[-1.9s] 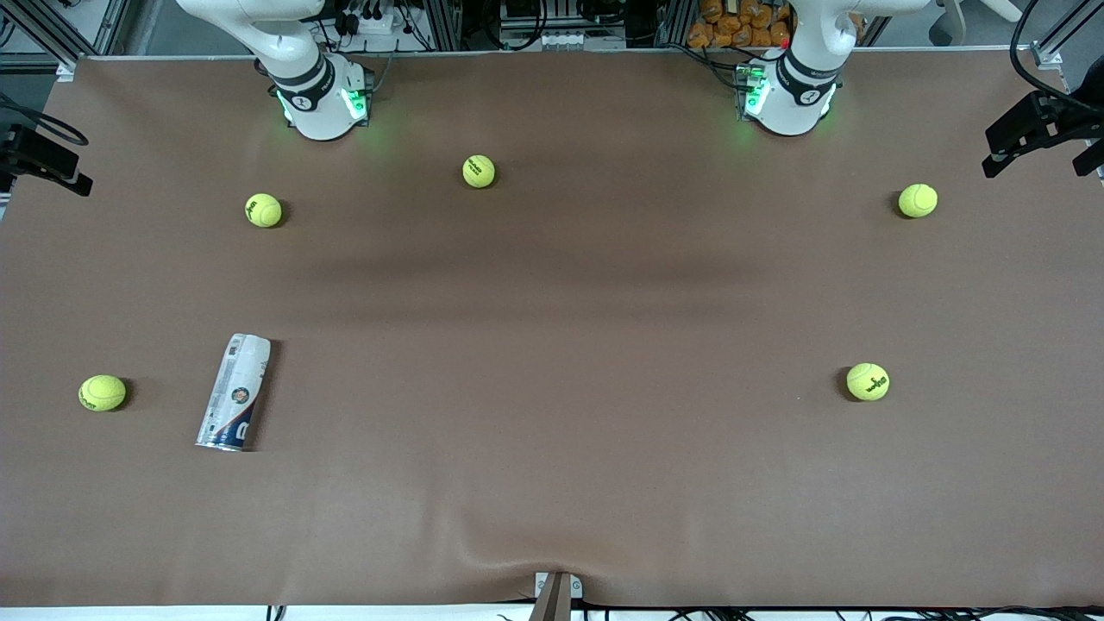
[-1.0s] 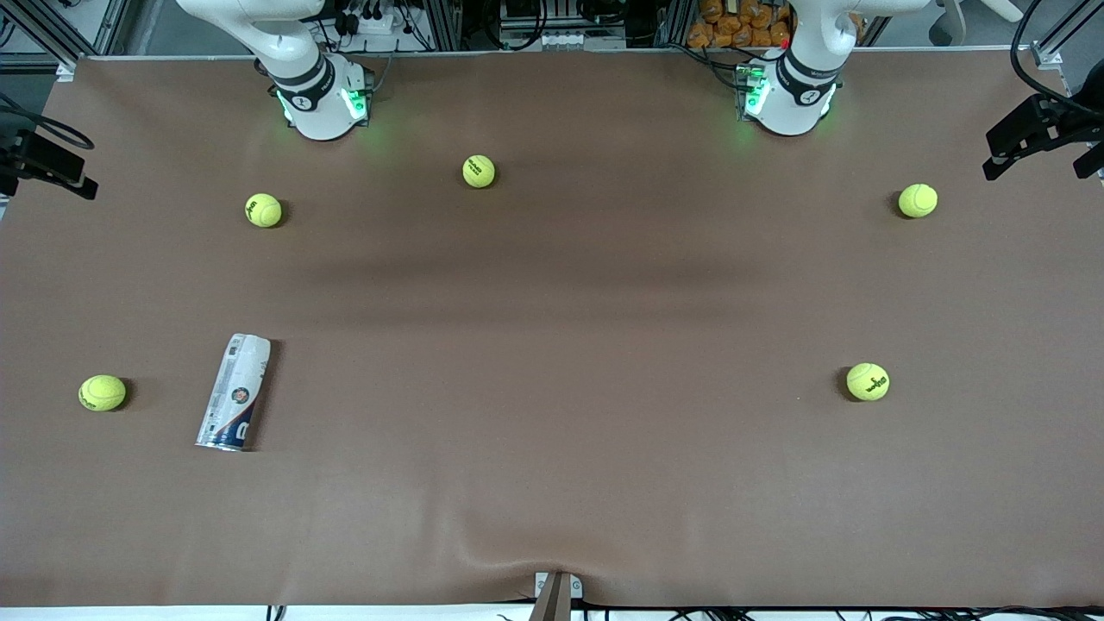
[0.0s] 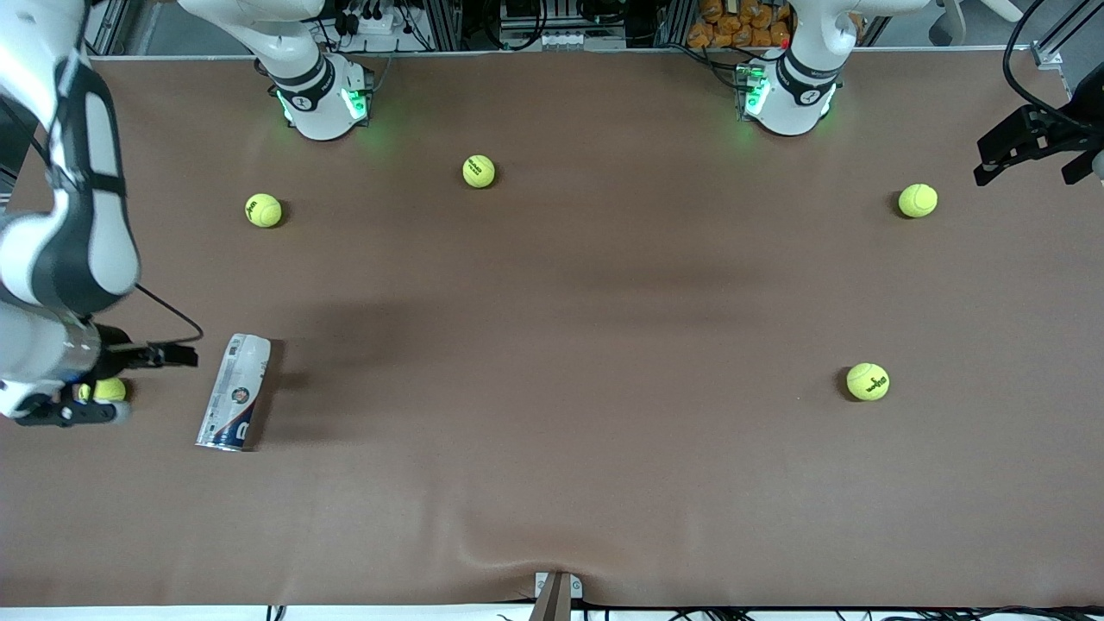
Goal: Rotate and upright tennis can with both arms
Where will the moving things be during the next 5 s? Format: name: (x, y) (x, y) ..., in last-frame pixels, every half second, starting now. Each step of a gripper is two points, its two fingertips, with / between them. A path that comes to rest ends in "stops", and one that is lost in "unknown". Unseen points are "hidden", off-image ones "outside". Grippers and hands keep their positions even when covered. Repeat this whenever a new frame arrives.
white and blue tennis ball can: (235, 392) (235, 392) (235, 392) (232, 393) (214, 402) (191, 413) (185, 423) (273, 423) (405, 372) (494, 342) (528, 336)
robot's left gripper: (980, 180)/(1062, 178) (973, 182)/(1053, 180) (972, 182)/(1052, 181) (972, 183)/(1052, 181) (975, 184)/(1054, 181) (974, 184)/(1054, 181) (974, 184)/(1054, 181) (974, 183)/(1054, 181) (973, 183)/(1052, 181) (969, 186)/(1048, 184) (960, 191)/(1037, 189)
robot's right gripper: (137, 361)/(192, 359) (175, 386)/(224, 384) (201, 383)/(246, 384) (214, 381)/(257, 382) (215, 386)/(255, 387) (191, 408)/(231, 405) (155, 426)/(198, 410) (261, 443)/(288, 404) (393, 391)/(396, 351) (500, 362)/(495, 324) (530, 351)/(527, 316)

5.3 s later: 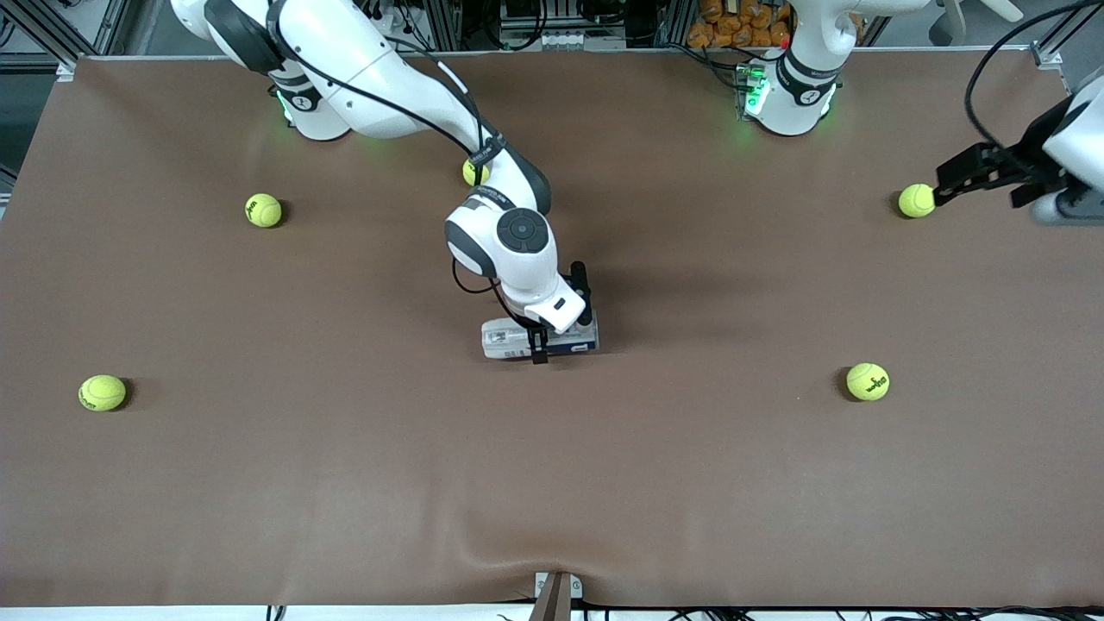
white and blue tennis ball can: (540, 336) (540, 342) (540, 343) (541, 346) (542, 348) (541, 338) (538, 327) (535, 326) (546, 319) (569, 305) (582, 290)
robot's left gripper: (936, 201)/(1008, 201) (851, 248)/(906, 252) (790, 291)/(834, 290) (711, 306)/(741, 299) (637, 332)/(656, 313) (596, 342)/(609, 317) (571, 333)/(583, 313) (560, 333)/(566, 325) (561, 339)/(561, 339) (577, 320)/(577, 320) (574, 287)/(575, 287)
robot's right gripper: (539, 355)/(535, 321) (539, 360)/(535, 326) (540, 363)/(536, 327) (537, 368)/(534, 328) (538, 371)/(535, 331) (532, 355)/(533, 311) (493, 375)/(506, 330) (407, 403)/(446, 366) (271, 393)/(326, 361) (115, 292)/(184, 272) (52, 212)/(125, 208)

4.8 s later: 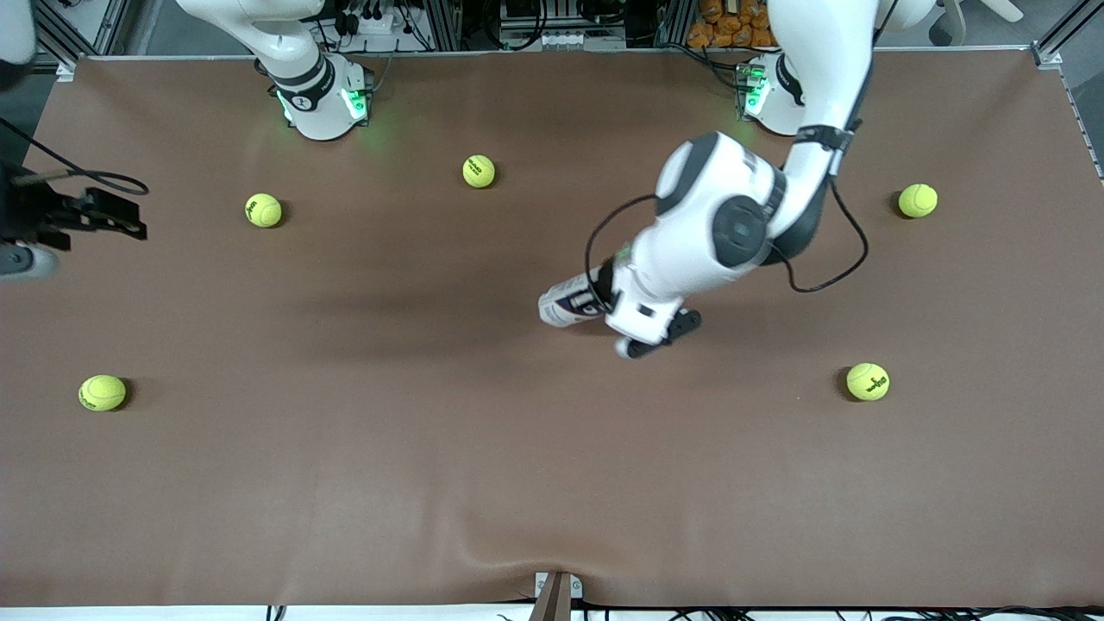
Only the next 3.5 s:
robot's left gripper: (578, 299)/(579, 299) (557, 272)/(558, 272) (553, 278)/(566, 277) (531, 266)/(574, 260) (591, 233)/(652, 222) (732, 215)/(801, 200) (862, 196)/(934, 180) (908, 198)/(977, 187)
robot's right gripper: (72, 242)/(142, 232) (25, 172)/(99, 176) (22, 172)/(91, 179) (15, 176)/(86, 181) (15, 176)/(93, 182) (20, 177)/(99, 182) stops

